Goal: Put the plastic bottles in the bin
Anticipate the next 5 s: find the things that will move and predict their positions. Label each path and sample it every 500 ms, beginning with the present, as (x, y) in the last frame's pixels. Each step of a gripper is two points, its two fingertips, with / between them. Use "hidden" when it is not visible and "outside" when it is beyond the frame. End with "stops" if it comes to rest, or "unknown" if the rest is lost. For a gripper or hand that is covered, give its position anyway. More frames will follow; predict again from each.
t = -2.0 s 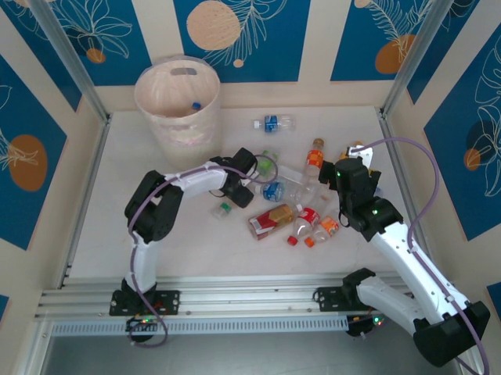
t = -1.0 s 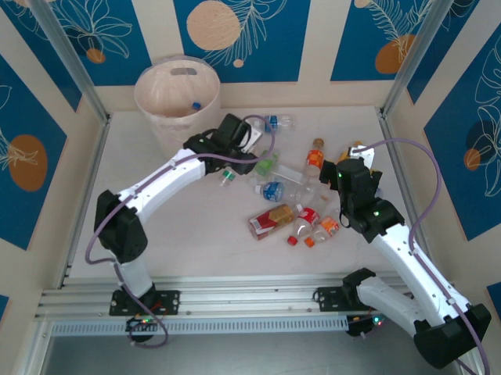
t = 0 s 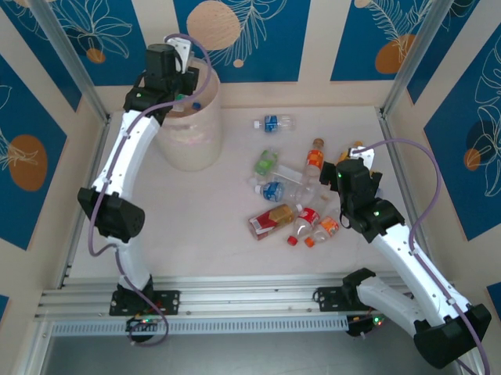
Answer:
clear bottle with dark green label: (182, 91) (181, 102) (182, 112) (184, 119) hidden hidden hidden hidden hidden hidden hidden
robot's left gripper: (174, 67)/(192, 71) (173, 83)/(188, 86) (179, 99)/(193, 103) (181, 110)/(195, 113) (178, 111)/(195, 115) (172, 110)/(192, 114) (161, 94)/(188, 96) (156, 89)/(184, 89) (194, 123)/(222, 132) (250, 173)/(270, 191) (272, 204)/(286, 225)
robot's right gripper: (333, 165)/(366, 171) (333, 166)/(366, 173) (332, 167)/(365, 173) (332, 168)/(365, 174) (332, 168)/(365, 174) (332, 168)/(365, 174) (331, 168)/(364, 174) (331, 168)/(364, 174) (326, 166)/(358, 173) (339, 170)/(368, 182) (338, 172)/(368, 185)

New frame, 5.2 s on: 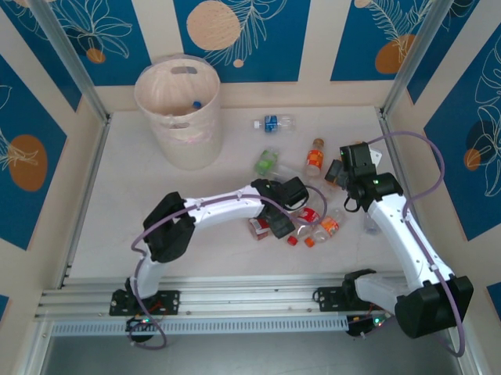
red and gold bottle: (273, 220) (273, 220) (270, 216) (269, 210) (263, 173) (231, 139) (193, 103) (170, 77) (170, 80) (170, 84) (172, 96)
robot's left gripper: (270, 207)/(283, 229) (267, 206)/(280, 226) (265, 208)/(275, 225) (265, 203)/(275, 218) (256, 161)/(271, 175) (222, 129)/(240, 139) (182, 98)/(202, 102) (160, 71)/(180, 71) (152, 59)/(171, 59) (160, 78)/(178, 80) (160, 94)/(177, 98)
robot's right gripper: (339, 172)/(368, 184) (340, 171)/(369, 184) (341, 171)/(370, 184) (344, 170)/(375, 183) (342, 167)/(373, 179) (332, 163)/(363, 173) (327, 163)/(358, 172) (326, 162)/(357, 172) (329, 163)/(360, 174) stops

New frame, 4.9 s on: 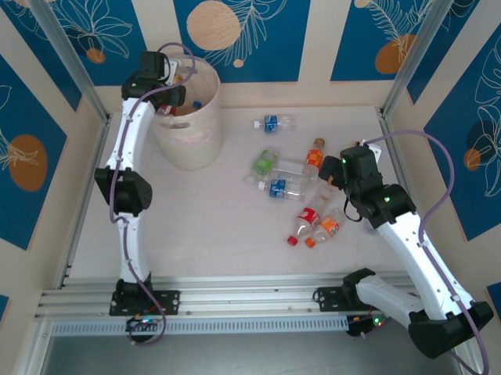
red and gold bottle: (172, 94) (172, 105) (173, 109) (171, 116) (169, 120) stops
clear bottle with orange cap and label: (326, 228) (326, 228) (326, 228) (326, 228) (326, 228) (326, 228) (326, 228) (327, 228) (328, 220) (328, 206) (317, 188)
robot's left gripper: (161, 92)/(178, 95) (159, 106)/(176, 109) (157, 111)/(177, 115) (150, 100)/(177, 104) (144, 86)/(175, 88) (162, 106)/(192, 107) (213, 145)/(240, 151) (208, 143)/(236, 148) (208, 144)/(236, 149) (213, 148)/(240, 153) (235, 154)/(258, 161)
robot's right gripper: (331, 164)/(362, 176) (329, 165)/(360, 176) (317, 175)/(349, 181) (316, 189)/(347, 192) (318, 197)/(345, 204) (330, 225)/(352, 236) (329, 214)/(346, 229) (330, 215)/(345, 230) (324, 219)/(340, 234) (329, 216)/(340, 226) (312, 168)/(323, 175)

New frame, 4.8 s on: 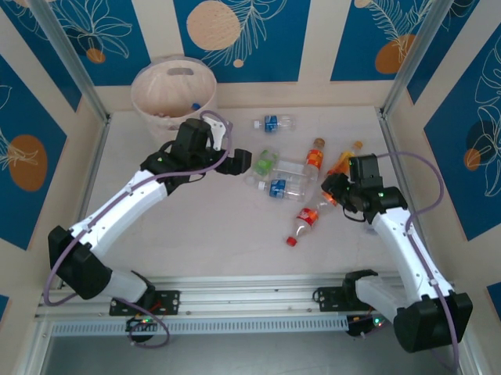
clear bottle with orange cap and label: (329, 198) (300, 174) (272, 151) (270, 148) (263, 138) (226, 97) (189, 69) (182, 79) (184, 89) (183, 102) (183, 104)
Coca-Cola bottle with red cap: (309, 214) (310, 214) (311, 215) (312, 216) (315, 218) (321, 222) (325, 224) (324, 224) (323, 222) (319, 220) (318, 220)
robot's left gripper: (222, 151)/(248, 157) (256, 164)/(277, 173) (260, 161)/(278, 171) (263, 161)/(273, 165) (260, 156)/(270, 161) (210, 101)/(223, 105) (178, 84)/(191, 88) (164, 85)/(176, 91) (168, 96)/(180, 104) (169, 102)/(181, 113) (164, 100)/(182, 115)
robot's right gripper: (328, 186)/(340, 195) (279, 145)/(290, 150) (263, 137)/(274, 142) (262, 137)/(273, 142) (267, 133)/(290, 145) (309, 130)/(333, 145) (333, 182)/(359, 201) (336, 202)/(362, 220) (332, 204)/(358, 222) (324, 208)/(350, 225) (316, 207)/(342, 222)

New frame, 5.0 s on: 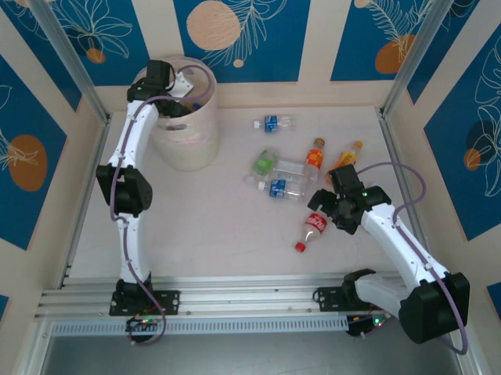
Coca-Cola bottle with red cap: (318, 220) (319, 220) (318, 219) (318, 219) (319, 220) (309, 192) (298, 167) (290, 158) (292, 156) (290, 157) (288, 157)
robot's left gripper: (164, 100)/(182, 115) (151, 77)/(177, 95) (138, 64)/(171, 75) (159, 93)/(187, 94) (169, 108)/(197, 111) (210, 124)/(235, 133) (267, 165)/(285, 180) (272, 169)/(290, 185) (268, 178)/(286, 192) (279, 160)/(298, 173) (285, 165)/(295, 172)
robot's right gripper: (316, 207)/(342, 222) (323, 207)/(347, 225) (322, 204)/(341, 219) (318, 203)/(336, 217) (320, 207)/(331, 216) (317, 185)/(328, 192) (290, 144)/(302, 147) (285, 137)/(297, 141) (294, 134)/(305, 141) (292, 137)/(302, 144) (290, 137)/(301, 145)

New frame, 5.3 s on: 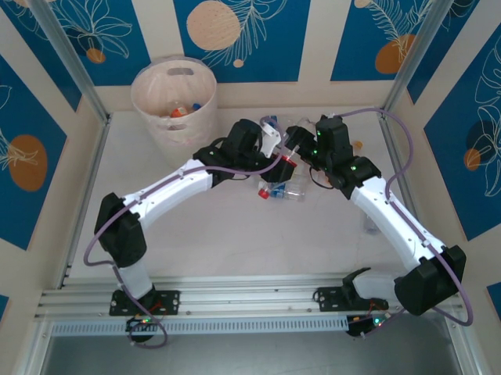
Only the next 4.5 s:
Coca-Cola bottle with red cap: (287, 156) (274, 145) (204, 72) (180, 51) (180, 68) (179, 84) (180, 93) (180, 101) (181, 105) (181, 105)
robot's left gripper: (283, 164)/(294, 171) (267, 149)/(278, 157) (199, 82)/(215, 88) (170, 62)/(185, 67) (166, 79)/(179, 86) (171, 93)/(183, 101) (171, 99)/(185, 109) (170, 99)/(185, 110) (161, 91)/(181, 102) (144, 69)/(175, 78)
robot's right gripper: (288, 135)/(306, 147) (301, 125)/(324, 140) (313, 133)/(336, 150) (308, 140)/(332, 157) (307, 149)/(332, 165) (308, 153)/(333, 169) (310, 155)/(334, 171) (314, 162)/(338, 178) (334, 166)/(357, 185) (337, 157)/(357, 173)

